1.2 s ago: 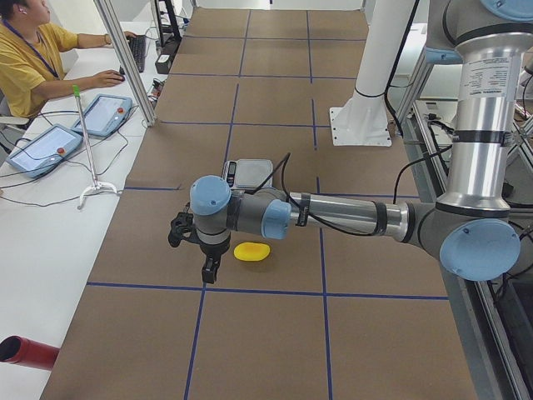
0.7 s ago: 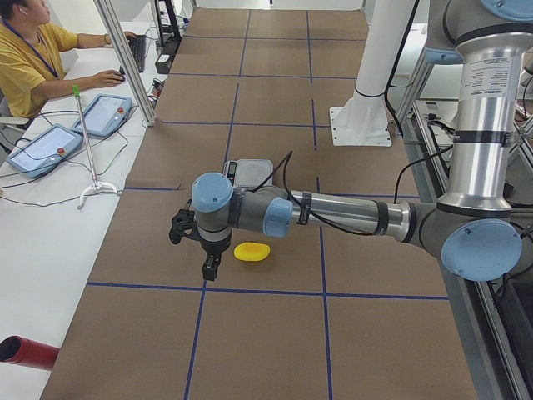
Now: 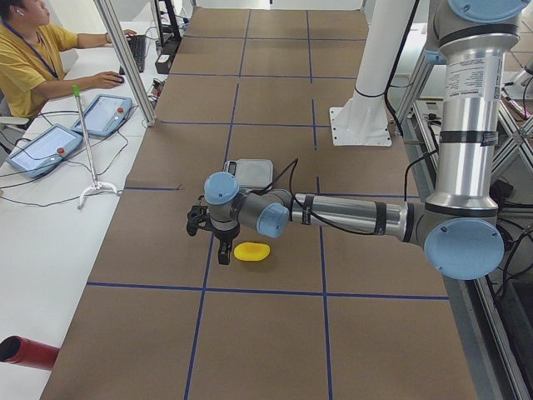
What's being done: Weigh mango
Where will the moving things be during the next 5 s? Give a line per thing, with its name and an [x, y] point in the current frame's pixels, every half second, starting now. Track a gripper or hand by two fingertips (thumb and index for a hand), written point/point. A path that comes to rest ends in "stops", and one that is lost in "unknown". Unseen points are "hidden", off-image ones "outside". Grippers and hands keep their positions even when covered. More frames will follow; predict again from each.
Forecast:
yellow mango: [252, 252] [252, 252] [250, 240] [247, 221] [243, 202] [253, 170] [258, 166] stops
black robot gripper: [223, 264]/[227, 254] [238, 263]/[241, 253] [244, 250]/[247, 240] [244, 231]/[247, 222] [244, 211]/[247, 203] [254, 179]/[254, 171] [260, 174]/[259, 167] [256, 173]/[255, 167] [241, 179]/[242, 172] [212, 198]/[217, 189] [216, 231]/[221, 221]
human hand on the left: [116, 75]/[124, 79] [116, 76]/[124, 80] [116, 76]/[124, 80] [116, 76]/[124, 80] [116, 76]/[124, 80] [116, 76]/[124, 79] [116, 75]/[124, 79] [110, 73]/[118, 73] [108, 72]/[115, 70] [115, 74]/[123, 78] [115, 74]/[123, 78]

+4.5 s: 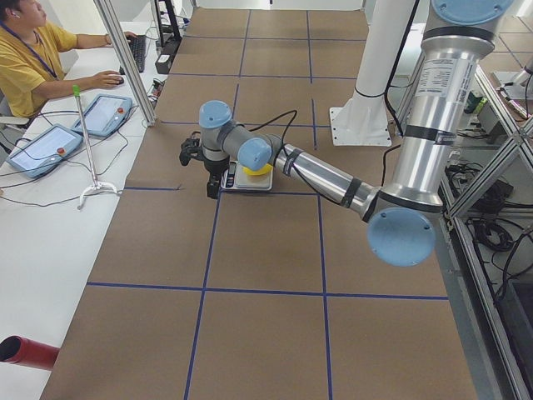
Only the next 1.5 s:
black robot gripper: [212, 198]/[217, 189] [216, 231]/[221, 221] [220, 264]/[225, 253] [223, 288]/[228, 276]

